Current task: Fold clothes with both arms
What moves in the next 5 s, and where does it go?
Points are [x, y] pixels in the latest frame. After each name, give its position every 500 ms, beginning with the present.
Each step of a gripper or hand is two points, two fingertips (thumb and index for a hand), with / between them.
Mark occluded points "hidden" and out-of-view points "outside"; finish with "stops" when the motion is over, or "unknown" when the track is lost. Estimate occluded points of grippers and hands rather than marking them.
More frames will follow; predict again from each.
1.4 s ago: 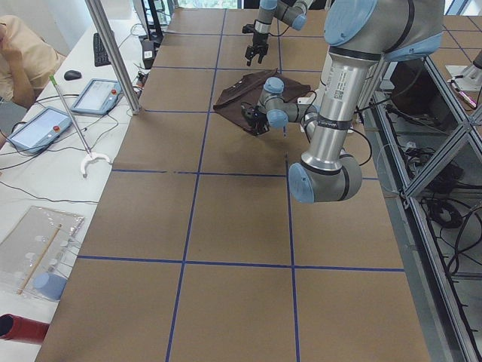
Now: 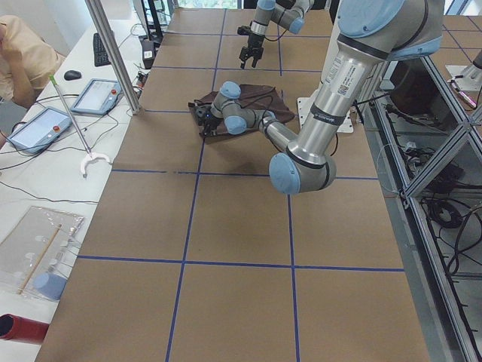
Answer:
dark brown shirt: [241, 110] [234, 112] [226, 115] [220, 117] stops
robot's left gripper: [202, 135]/[202, 134] [174, 124]/[174, 124] [183, 123]/[181, 114] [189, 122]/[187, 112] stops
robot's right gripper: [242, 69]/[253, 68] [237, 70]/[247, 69] [232, 86]/[241, 82] [239, 100]/[242, 91] [250, 103]/[249, 91] [256, 107]/[254, 94] [256, 106]/[254, 93] [257, 90]/[255, 77] [256, 84]/[253, 71] [256, 93]/[253, 81] [256, 101]/[252, 88]

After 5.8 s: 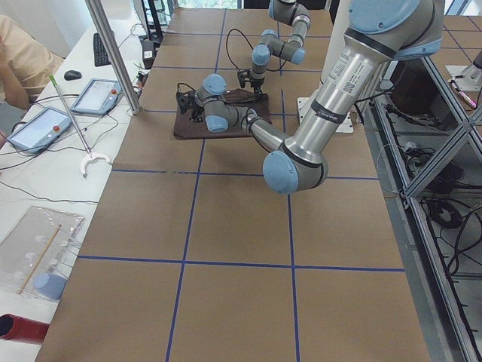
human hand on the left: outside outside outside outside outside [35, 72]/[42, 69] [39, 73]/[46, 71] [47, 75]/[54, 74] stops
robot's right gripper: [257, 101]/[253, 88] [257, 93]/[253, 81] [256, 92]/[254, 80] [256, 99]/[260, 90] [258, 98]/[261, 95] [258, 96]/[262, 93] [259, 98]/[265, 94] [260, 99]/[266, 95] stops

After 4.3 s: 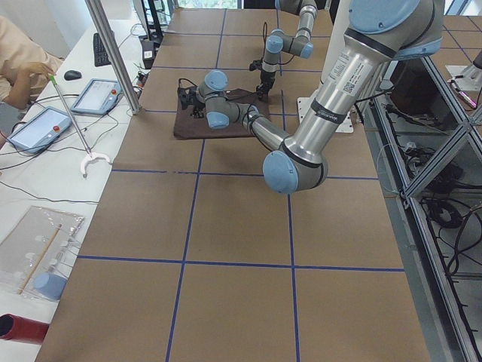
dark brown shirt: [222, 115] [222, 115] [222, 115] [224, 115] [226, 114] [227, 114] [227, 114] [227, 114] [229, 114] [235, 112] [242, 110]
robot's left gripper: [192, 115]/[189, 105] [192, 115]/[190, 105] [195, 114]/[192, 104] [224, 113]/[219, 103] [256, 122]/[250, 113] [270, 131]/[263, 122] [273, 134]/[266, 126] [275, 136]/[270, 129] [274, 135]/[273, 132] [275, 128]/[275, 128] [285, 111]/[285, 111]
robot's right gripper: [261, 100]/[265, 97] [263, 99]/[264, 98] [264, 97]/[264, 97] [267, 93]/[268, 93] [270, 93]/[270, 93] [270, 93]/[270, 93] [270, 93]/[270, 93] [270, 93]/[271, 93] [270, 93]/[271, 93] [271, 92]/[271, 92] [280, 82]/[280, 82]

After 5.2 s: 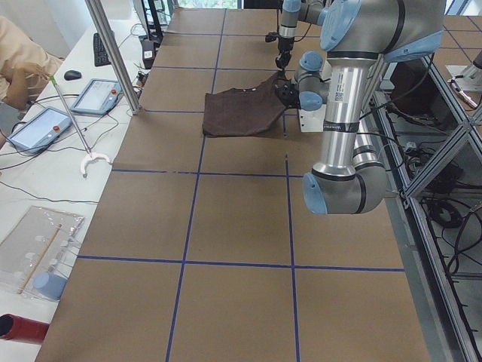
dark brown shirt: [244, 109] [239, 110] [234, 111] [230, 112] stops
robot's left gripper: [287, 107]/[287, 106] [270, 104]/[270, 104] [236, 110]/[236, 109] [217, 122]/[217, 122] [200, 130]/[198, 124] [204, 119]/[199, 102] [210, 119]/[208, 101] [186, 148]/[194, 130] [145, 199]/[161, 181] [156, 239]/[172, 217] [191, 261]/[203, 236]
robot's right gripper: [281, 76]/[281, 76] [259, 75]/[259, 75] [231, 80]/[231, 79] [214, 90]/[215, 90] [205, 92]/[208, 91] [198, 83]/[207, 80] [203, 72]/[210, 69] [203, 39]/[207, 34] [215, 11]/[215, 5] [225, 10]/[224, 3] [226, 10]/[227, 4]

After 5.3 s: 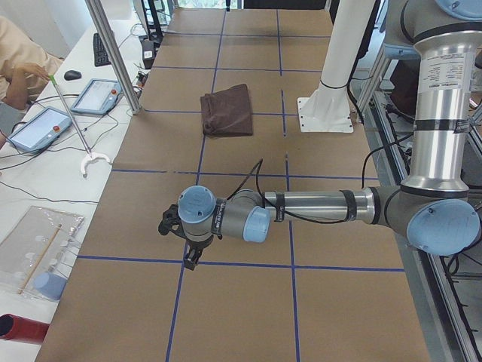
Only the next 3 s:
human hand on the right: outside outside outside outside outside [49, 63]/[52, 66] [1, 52]/[0, 60]
robot's left gripper: [195, 263]/[207, 237] [189, 262]/[203, 238] [185, 259]/[199, 235] [187, 253]/[200, 228] [184, 248]/[198, 224] [180, 244]/[195, 221] [179, 243]/[194, 220]

